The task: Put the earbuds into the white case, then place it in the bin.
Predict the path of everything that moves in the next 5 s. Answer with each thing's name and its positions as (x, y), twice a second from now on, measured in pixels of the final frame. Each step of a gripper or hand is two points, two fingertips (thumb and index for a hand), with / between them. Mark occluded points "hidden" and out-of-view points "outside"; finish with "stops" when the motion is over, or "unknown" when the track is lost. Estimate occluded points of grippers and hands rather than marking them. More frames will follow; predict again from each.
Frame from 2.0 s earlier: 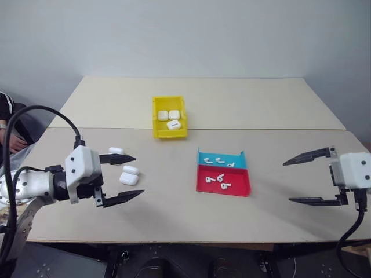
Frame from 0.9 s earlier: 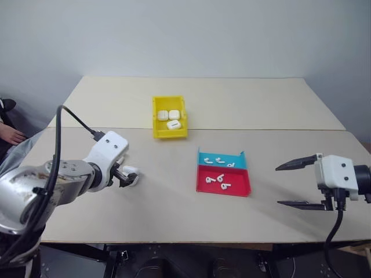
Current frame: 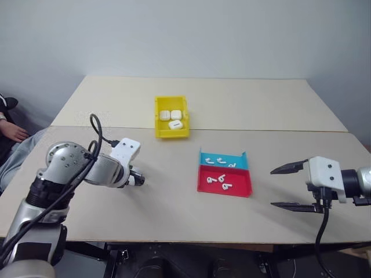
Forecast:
white earbud case: (134, 176) (136, 177) (137, 176) (158, 155) (178, 150) (175, 168) (173, 186) (173, 190) (173, 190) (173, 189) (179, 178)
left gripper: (124, 175)/(143, 180) (126, 177)/(144, 182) (129, 177)/(143, 182) (151, 152)/(167, 163) (171, 143)/(188, 160) (170, 160)/(186, 179) (169, 177)/(183, 198) (170, 181)/(183, 202) (169, 180)/(183, 202) (169, 180)/(183, 201) (174, 169)/(189, 191)
right gripper: (270, 173)/(271, 203) (272, 171)/(271, 200) (273, 170)/(271, 199) (264, 166)/(267, 197) (251, 170)/(261, 201) (241, 171)/(245, 196) (230, 172)/(230, 192) (227, 175)/(226, 191) (226, 179)/(225, 190) (225, 182)/(224, 189) (227, 151)/(225, 158)

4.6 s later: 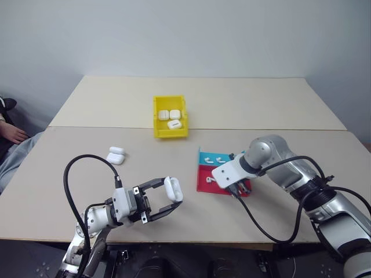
white earbud case: (173, 189) (180, 175) (187, 160) (206, 151) (207, 153) (206, 154) (205, 156) (174, 189) (175, 189) (175, 188) (175, 185)
white earbud: hidden hidden (231, 108) (232, 109) (211, 137) (209, 143) (208, 148) (177, 182) (177, 182) (177, 181) (176, 178)
left gripper: (169, 180)/(183, 201) (175, 167)/(190, 188) (181, 153)/(198, 175) (200, 143)/(219, 171) (201, 145)/(220, 173) (201, 147)/(218, 174) (201, 148)/(217, 174) (171, 180)/(181, 204) (171, 180)/(183, 202) (171, 179)/(185, 200) (171, 176)/(184, 197)
right gripper: (225, 183)/(224, 189) (227, 143)/(225, 151) (229, 103)/(226, 113) (229, 100)/(227, 113) (209, 128)/(207, 142) (207, 133)/(206, 150) (207, 137)/(206, 158) (224, 130)/(224, 146) (221, 142)/(221, 155) (218, 152)/(218, 163) (216, 154)/(216, 163)

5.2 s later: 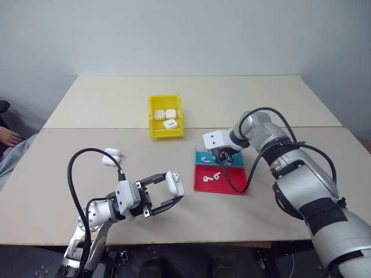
white earbud case: (174, 184) (174, 184) (174, 184) (186, 170) (205, 149) (211, 147) (213, 148) (212, 149) (216, 149) (221, 150) (220, 146)
white earbud: (176, 177) (175, 177) (175, 177) (187, 163) (207, 142) (214, 140) (216, 140) (214, 142) hidden hidden hidden
white earbud: (220, 160) (220, 160) (220, 160) (227, 143) (243, 116) (224, 141) (220, 147) (217, 153) (219, 155) hidden hidden
left gripper: (170, 175)/(184, 196) (170, 175)/(183, 196) (169, 175)/(183, 196) (181, 162)/(196, 184) (200, 141)/(216, 166) (205, 139)/(223, 165) (207, 140)/(224, 166) (206, 141)/(222, 167) (209, 141)/(225, 166) (213, 141)/(229, 167) (213, 136)/(226, 160)
right gripper: (216, 155)/(216, 163) (216, 156)/(216, 162) (216, 156)/(216, 162) (227, 139)/(224, 146) (246, 111)/(238, 122) (227, 135)/(220, 146) (222, 142)/(215, 153) (222, 147)/(217, 161) (214, 143)/(211, 152) (202, 142)/(201, 145) (209, 132)/(209, 135)
human hand: (18, 134)/(23, 139) (18, 134)/(23, 139) (18, 134)/(23, 139) (21, 133)/(26, 138) (24, 131)/(29, 137) stops

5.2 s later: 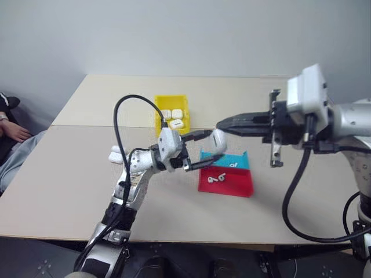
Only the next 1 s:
left gripper: (213, 132)/(224, 155) (195, 121)/(209, 135) (177, 110)/(194, 115)
right gripper: (217, 124)/(216, 127) (224, 129)/(223, 132) (231, 134)/(230, 137)

